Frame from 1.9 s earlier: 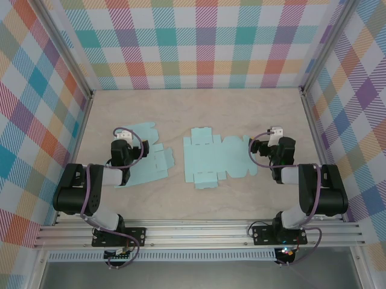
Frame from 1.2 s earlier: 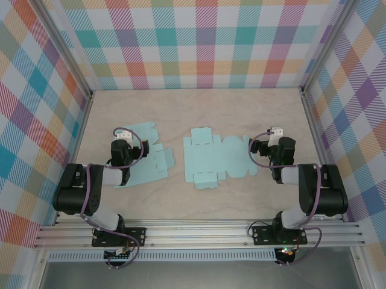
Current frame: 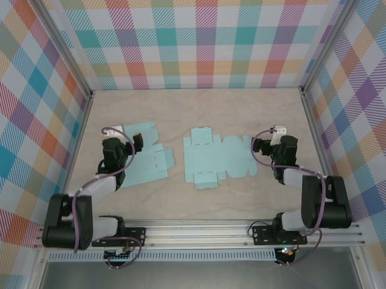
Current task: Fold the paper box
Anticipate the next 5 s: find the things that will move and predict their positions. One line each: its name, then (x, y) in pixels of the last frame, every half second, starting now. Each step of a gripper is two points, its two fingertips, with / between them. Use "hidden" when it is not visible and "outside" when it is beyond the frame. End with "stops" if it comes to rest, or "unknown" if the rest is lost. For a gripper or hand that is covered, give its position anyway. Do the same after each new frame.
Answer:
light blue paper box: (217, 157) (217, 157) (217, 157) (217, 157) (217, 157) (217, 157) (217, 157) (218, 155) (214, 142) (208, 126) (210, 126)
robot's left gripper: (115, 137)/(136, 134) (110, 145)/(128, 135) (146, 172)/(163, 163) (163, 185)/(180, 178) (174, 182)/(186, 177) (183, 183)/(192, 180) (188, 180)/(195, 177) (189, 176)/(190, 176) (187, 162)/(187, 162) (181, 144)/(181, 144) (187, 122)/(187, 122)
robot's right gripper: (256, 137)/(275, 137) (270, 132)/(291, 139) (271, 150)/(291, 161) (261, 155)/(280, 165) (228, 176)/(240, 179) (222, 183)/(231, 186) (220, 181)/(228, 184) (220, 180)/(228, 183) (220, 170)/(231, 173) (231, 151)/(245, 152) (238, 134)/(254, 132)

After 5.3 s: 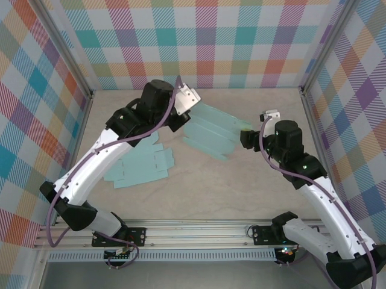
light blue paper box: (212, 129) (211, 129) (210, 128) (211, 130) (209, 137) (204, 144) (201, 145) (201, 145) (199, 146) (209, 151) (208, 163)
robot's left gripper: (187, 107)/(187, 107) (185, 110)/(185, 110) (183, 109)/(183, 109) (184, 109)/(184, 109) (186, 114)/(186, 114) (183, 120)/(188, 127) (185, 96)/(192, 108) (190, 108)/(195, 121) (191, 118)/(193, 122) (199, 127)/(199, 127) (197, 137)/(197, 138)
robot's right gripper: (244, 130)/(263, 127) (242, 135)/(256, 130) (245, 134)/(246, 134) (245, 125)/(246, 125) (240, 122)/(240, 122) (232, 130)/(232, 130) (229, 130)/(230, 130) (229, 131)/(229, 131) (229, 135)/(229, 135) (237, 137)/(238, 137) (249, 131)/(259, 133)

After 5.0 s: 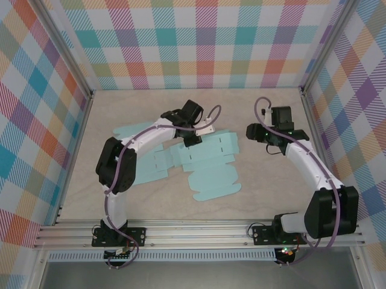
light blue paper box: (208, 163) (214, 154) (214, 151) (214, 149) (215, 145) (216, 145) (217, 148) stops
robot's left gripper: (197, 138)/(197, 138) (203, 130)/(203, 130) (203, 127)/(203, 127) (203, 128)/(203, 128) (203, 124)/(203, 124) (206, 125)/(206, 125) stops
robot's right gripper: (249, 131)/(259, 133) (238, 118)/(246, 123) (230, 115)/(239, 126) (233, 113)/(238, 124) (233, 118)/(236, 123) (230, 121)/(234, 127) (236, 134)/(242, 140) (238, 141)/(244, 146) (236, 142)/(241, 146) (234, 137)/(239, 141) (230, 135)/(234, 138)

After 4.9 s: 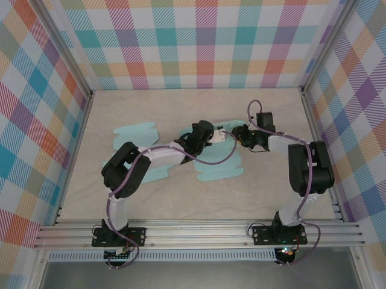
robot's right gripper: (231, 134)/(234, 138) (236, 138)/(242, 143) (235, 139)/(240, 143) (231, 136)/(234, 139) (226, 137)/(229, 140) (241, 131)/(246, 136) (265, 128)/(270, 134) (257, 123)/(262, 128) (243, 130)/(248, 134) (240, 133)/(246, 138) (235, 138)/(243, 141)

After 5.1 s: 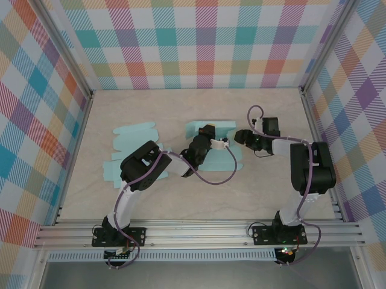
light blue paper box: (214, 145) (213, 144) (214, 145) (214, 146) (215, 146) (215, 146) (215, 146) (215, 145) (217, 143) (218, 141) (221, 140)
robot's left gripper: (213, 125)/(213, 126) (212, 125)/(212, 125) (213, 126)/(213, 126) (213, 126)/(213, 126) (213, 125)/(213, 126) (213, 125)/(213, 125) (214, 125)/(214, 125) (214, 125)/(214, 125) (214, 125)/(214, 125) (215, 124)/(215, 126) (198, 105)/(213, 119)
robot's right gripper: (234, 137)/(242, 141) (232, 136)/(241, 139) (228, 137)/(237, 138) (230, 137)/(241, 138) (242, 132)/(252, 135) (246, 139)/(255, 144) (236, 137)/(245, 141) (232, 135)/(242, 138) (232, 132)/(240, 134) (234, 131)/(236, 131) (237, 130)/(239, 130)

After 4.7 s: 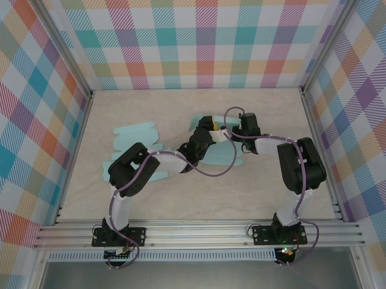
light blue paper box: (219, 140) (223, 140) (226, 144) (230, 150) (231, 154) stops
robot's left gripper: (212, 117)/(215, 124) (183, 102)/(206, 112) (165, 117)/(187, 115) (181, 129)/(200, 128) (186, 136)/(206, 137) (197, 138)/(216, 139) (188, 144)/(207, 142) (194, 160)/(205, 158) (205, 151)/(213, 150) (213, 146)/(218, 146) (216, 146)/(221, 146)
robot's right gripper: (235, 131)/(236, 131) (241, 129)/(242, 129) (246, 129)/(247, 129) (248, 140)/(249, 140) (249, 139)/(250, 139) (248, 138)/(249, 138) (247, 138)/(248, 138) (247, 139)/(248, 139) stops

